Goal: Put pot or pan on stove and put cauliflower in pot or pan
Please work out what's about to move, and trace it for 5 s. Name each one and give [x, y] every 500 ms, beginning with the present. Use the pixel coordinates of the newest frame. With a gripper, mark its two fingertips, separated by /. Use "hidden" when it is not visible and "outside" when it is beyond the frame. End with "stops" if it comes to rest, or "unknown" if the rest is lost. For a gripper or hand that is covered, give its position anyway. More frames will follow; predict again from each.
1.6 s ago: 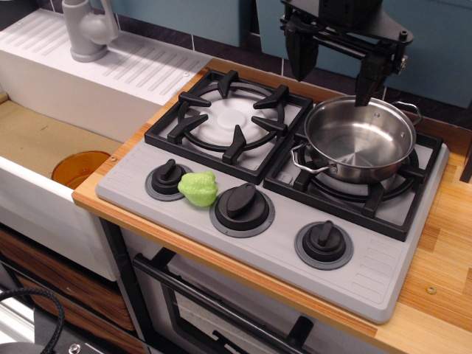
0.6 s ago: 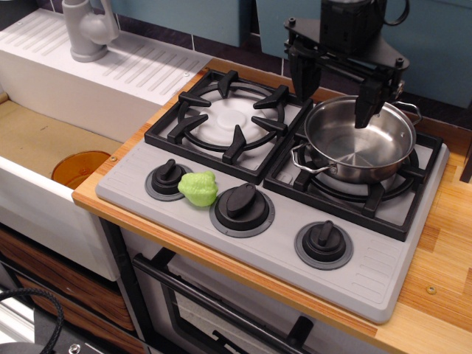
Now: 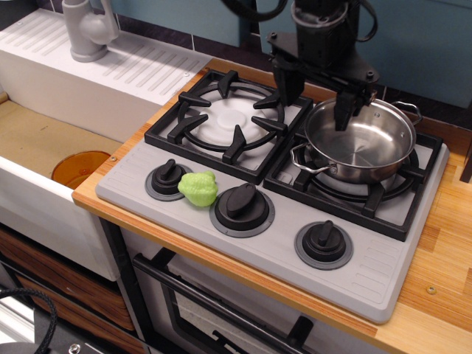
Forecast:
steel pot with two handles: [359, 139] [359, 139] [361, 140] [366, 146] [375, 168] [372, 159] [338, 135] [305, 117] [277, 91] [266, 79] [248, 83]
black robot gripper: [288, 105]/[340, 130] [288, 122]/[340, 145] [293, 138]/[339, 157] [305, 152]/[337, 163] [319, 162]/[327, 165] [316, 148]/[325, 151] [287, 128]/[295, 132] [255, 115]/[263, 119] [231, 86]/[238, 90] [224, 73]/[231, 78] [207, 77]/[215, 81]

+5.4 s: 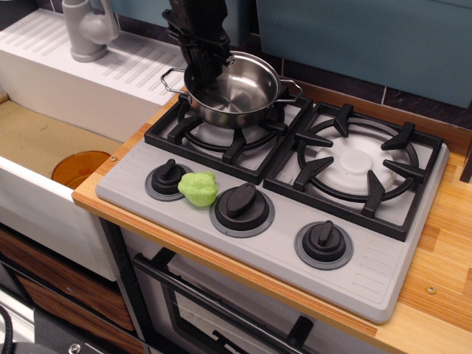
black robot gripper: [192, 83]/[200, 87] [186, 84]/[208, 97] [184, 73]/[216, 90] [177, 46]/[212, 63] [178, 29]/[215, 46] [171, 33]/[209, 54] [145, 56]/[190, 89] [124, 96]/[172, 136] [139, 125]/[187, 162] [157, 148]/[199, 182] [163, 170]/[201, 201]

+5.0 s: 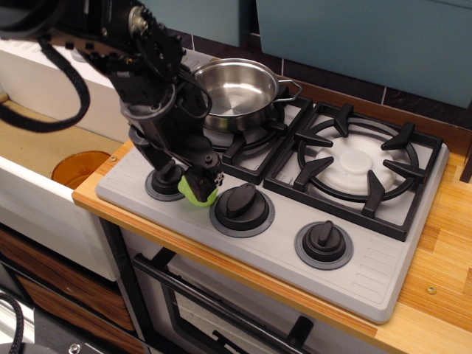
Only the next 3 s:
green toy cauliflower: [198, 188] [198, 189] [198, 190] [199, 189] [198, 168] [198, 102] [215, 64]
black robot gripper: [163, 170]/[201, 201] [164, 181]/[205, 211] [168, 188]/[213, 214] [175, 189]/[212, 212] [178, 171]/[210, 191] [178, 104]/[211, 121] [195, 68]/[226, 82]

